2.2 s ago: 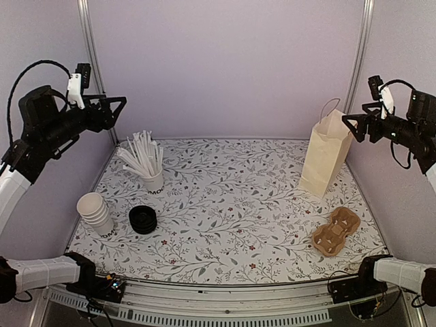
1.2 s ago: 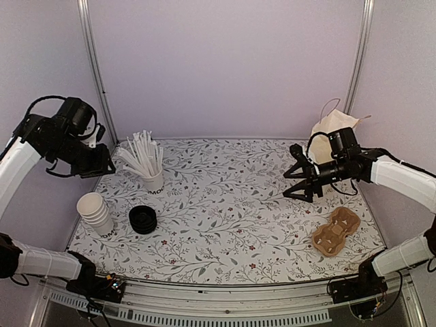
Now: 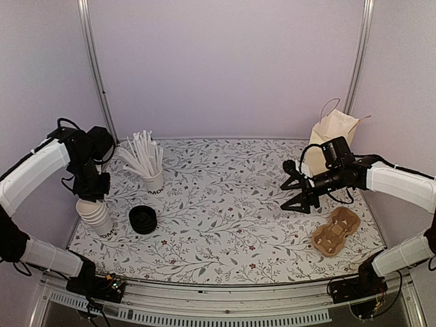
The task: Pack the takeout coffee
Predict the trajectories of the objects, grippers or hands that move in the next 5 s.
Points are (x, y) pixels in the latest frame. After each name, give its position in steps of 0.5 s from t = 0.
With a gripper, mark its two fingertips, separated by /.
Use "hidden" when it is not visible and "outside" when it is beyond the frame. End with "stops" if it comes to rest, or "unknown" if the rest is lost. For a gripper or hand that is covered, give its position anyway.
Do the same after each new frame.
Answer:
white paper cup: (94, 211) (95, 203) (97, 193) (102, 184) (111, 179) (102, 182) (99, 185) (100, 177) (102, 150) (148, 142) (221, 179)
stack of paper cups: (97, 218) (99, 210) (101, 200) (105, 190) (114, 185) (105, 188) (102, 193) (107, 194) (112, 191) stops
robot's left gripper: (96, 201)/(102, 201) (100, 203)/(101, 203) (103, 183)/(104, 183) (109, 175)/(109, 175) (118, 171)/(118, 171) (115, 172)/(115, 172) (108, 177)/(108, 177) (111, 174)/(111, 174) (105, 135)/(105, 135) (143, 105)/(143, 105) (230, 202)/(230, 202)
robot's right gripper: (282, 208)/(282, 189) (282, 207)/(282, 189) (282, 207)/(282, 189) (282, 208)/(282, 189) (282, 208)/(282, 190) (282, 208)/(282, 190) (282, 208)/(282, 190) (282, 208)/(282, 190) (282, 209)/(282, 191) (281, 210)/(282, 192) (285, 200)/(290, 182)

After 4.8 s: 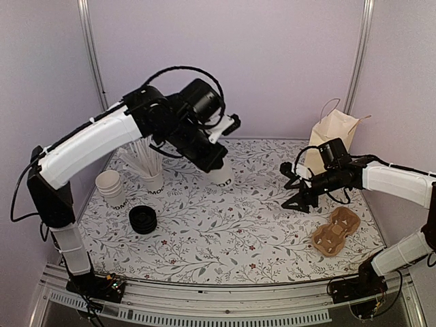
white paper cup: (219, 171) (224, 191) (228, 210) (230, 215) stops
black cup lid: (142, 216) (142, 216) (142, 216) (142, 216) (142, 216) (142, 216) (142, 216) (142, 216) (142, 216) (144, 206) (169, 176)
robot's left gripper: (219, 165)/(219, 165) (237, 221)/(237, 221) (237, 226)/(237, 226) (235, 220)/(236, 223) (227, 200)/(235, 214) (158, 202)/(179, 224) (141, 209)/(152, 216) (147, 217)/(156, 223) (149, 220)/(154, 224) (151, 216)/(154, 218) (187, 168)/(189, 168)
robot's right gripper: (283, 206)/(286, 188) (287, 198)/(295, 180) (289, 196)/(297, 178) (289, 196)/(297, 178) (288, 196)/(297, 178) (289, 197)/(297, 179) (289, 198)/(296, 180) (289, 199)/(296, 181) (289, 201)/(296, 183) (289, 201)/(296, 183) (284, 195)/(290, 178)

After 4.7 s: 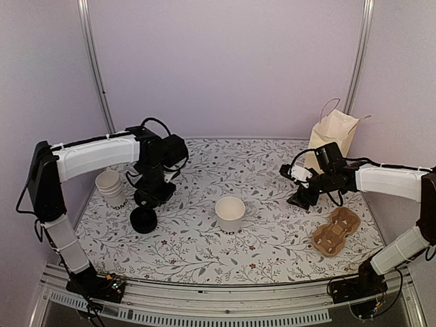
white paper cup: (230, 215) (230, 215) (230, 215) (230, 215) (230, 215) (230, 215) (230, 215) (231, 215) (232, 215) (243, 220) (244, 221)
black cup lid: (146, 197) (189, 156) (223, 126) (217, 121) (213, 120) (213, 121) (216, 129) (227, 142) (249, 158) (254, 182) (250, 199)
robot's left gripper: (158, 204)/(160, 205) (208, 142)/(209, 142) (227, 122)/(228, 121) (212, 117)/(212, 117) (208, 115)/(207, 114) (209, 116)/(208, 116) (210, 117)/(206, 115) (205, 135)/(209, 131) (199, 202)/(211, 202) (220, 207)/(232, 210) (210, 207)/(223, 209)
robot's right gripper: (288, 201)/(296, 183) (279, 168)/(284, 151) (260, 130)/(262, 105) (233, 141)/(233, 115) (222, 137)/(223, 113) (216, 139)/(218, 119) (215, 132)/(218, 116) (245, 154)/(250, 140) (265, 169)/(269, 151) (260, 193)/(259, 173) (255, 212)/(251, 193)

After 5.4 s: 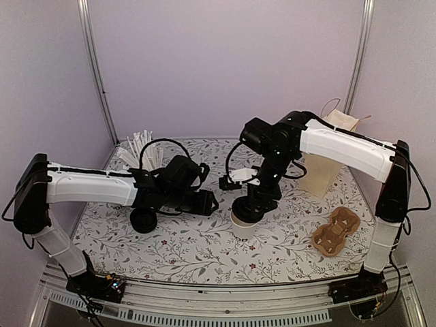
robot's left gripper: (204, 204)/(217, 206) (199, 206)/(212, 207) (195, 204)/(208, 205) (194, 205)/(207, 206) (194, 205)/(207, 206) (194, 206)/(207, 207) (194, 208)/(208, 209) (210, 202)/(223, 201) (226, 207)/(238, 206) (230, 210)/(241, 208) (233, 211)/(241, 209)
robot's right gripper: (253, 217)/(250, 199) (251, 220)/(249, 202) (248, 220)/(246, 202) (250, 223)/(247, 204) (251, 225)/(248, 203) (250, 223)/(247, 202) (250, 225)/(247, 199) (263, 187)/(267, 163) (274, 203)/(277, 192) (262, 204)/(263, 201) (254, 210)/(255, 210)

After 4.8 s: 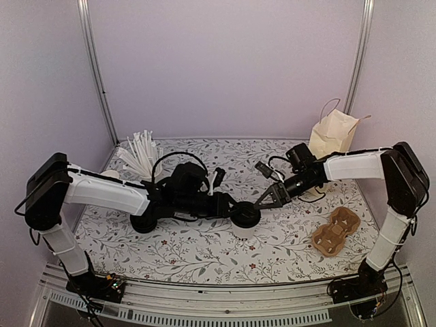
black cup lid: (245, 215) (246, 214) (246, 214) (248, 217) (251, 221) (249, 220) (244, 221) (243, 221) (243, 221) stops
robot's left gripper: (231, 211)/(241, 209) (231, 211)/(237, 209) (234, 210)/(239, 208) (236, 214)/(245, 213) (233, 206)/(244, 207) (247, 204)/(257, 206) (234, 208)/(244, 209) (223, 206)/(235, 206) (223, 227)/(235, 226) (227, 219)/(238, 219) (222, 219)/(232, 217)
robot's right gripper: (255, 207)/(256, 206) (253, 210)/(253, 212) (255, 209)/(254, 212) (255, 209)/(254, 210) (265, 213)/(266, 203) (262, 232)/(266, 211) (260, 220)/(267, 201) (259, 215)/(266, 199) (258, 219)/(258, 203) (259, 231)/(258, 215) (268, 226)/(268, 213)

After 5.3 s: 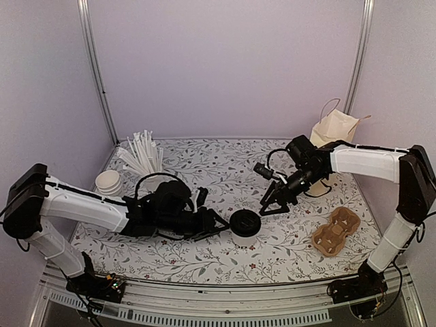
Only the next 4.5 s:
white paper cup: (245, 230) (248, 229) (251, 229) (253, 228) (256, 226) (263, 250) (225, 279) hidden hidden (172, 278)
black cup lid: (245, 223) (248, 223) (252, 223) (254, 222) (256, 220) (256, 243) (211, 269) hidden hidden hidden
robot's left gripper: (220, 231)/(229, 227) (228, 232)/(236, 228) (236, 233)/(244, 229) (238, 233)/(244, 230) (239, 230)/(245, 229) (237, 210)/(246, 210) (234, 219)/(246, 224) (192, 287)/(217, 309) (177, 280)/(199, 307) (184, 246)/(208, 269)
robot's right gripper: (261, 214)/(262, 204) (254, 222)/(253, 211) (255, 226)/(254, 214) (254, 224)/(254, 214) (253, 223)/(254, 213) (260, 223)/(260, 209) (270, 231)/(270, 213) (270, 244)/(267, 222) (267, 248)/(264, 226) (266, 246)/(264, 225)

